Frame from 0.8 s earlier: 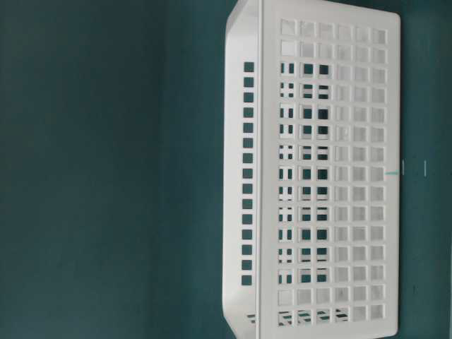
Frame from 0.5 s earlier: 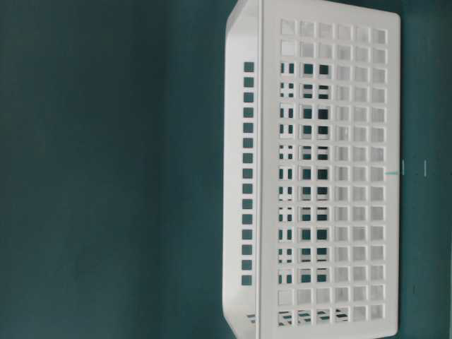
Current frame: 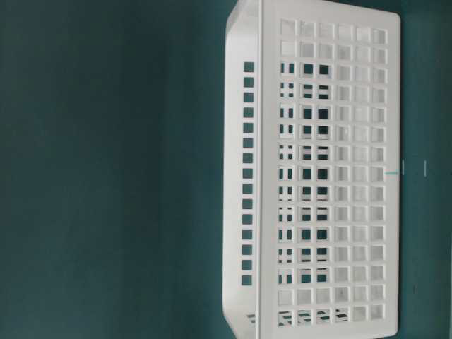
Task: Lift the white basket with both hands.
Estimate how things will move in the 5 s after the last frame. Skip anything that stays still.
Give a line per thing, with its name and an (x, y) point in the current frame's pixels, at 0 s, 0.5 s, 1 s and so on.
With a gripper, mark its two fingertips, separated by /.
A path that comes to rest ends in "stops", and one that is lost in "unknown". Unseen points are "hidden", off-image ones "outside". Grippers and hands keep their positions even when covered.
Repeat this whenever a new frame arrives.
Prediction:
white plastic basket: (311, 170) (311, 170) (311, 170) (311, 170) (311, 170) (311, 170) (311, 170) (311, 170) (304, 170) (300, 170) (314, 171)
left gripper: outside outside outside outside (215, 319)/(213, 316) (252, 308)/(250, 302) (276, 322)/(275, 303) (300, 335)/(299, 303) (291, 335)/(290, 306) (285, 336)/(285, 310) (298, 338)/(296, 320)
right gripper: outside outside outside (205, 8)/(203, 9) (238, 33)/(236, 35) (267, 43)/(265, 46) (293, 36)/(287, 45) (318, 30)/(309, 43) (309, 28)/(301, 40) (304, 24)/(297, 36) (321, 13)/(314, 26)

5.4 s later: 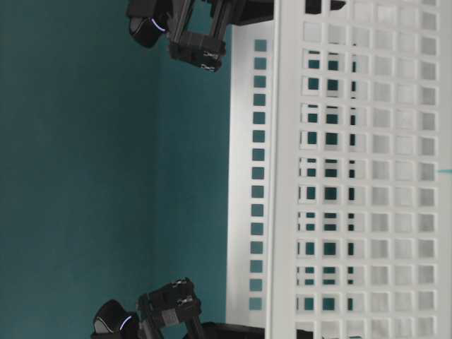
white plastic basket: (342, 170) (365, 172) (373, 173) (379, 175) (381, 176) stops
left gripper: (323, 338)/(319, 336) (355, 338)/(345, 338) (366, 338)/(354, 338) (375, 338)/(361, 338) (375, 338)/(364, 338) (369, 338)/(361, 337) (362, 338)/(358, 333) (288, 338)/(284, 338) outside outside outside
right gripper: (351, 0)/(345, 4) (374, 0)/(366, 0) (384, 0)/(374, 0) (387, 0)/(377, 0) (388, 0)/(377, 0) (388, 2)/(380, 4) (388, 6)/(383, 10) (302, 0)/(297, 0) outside outside outside

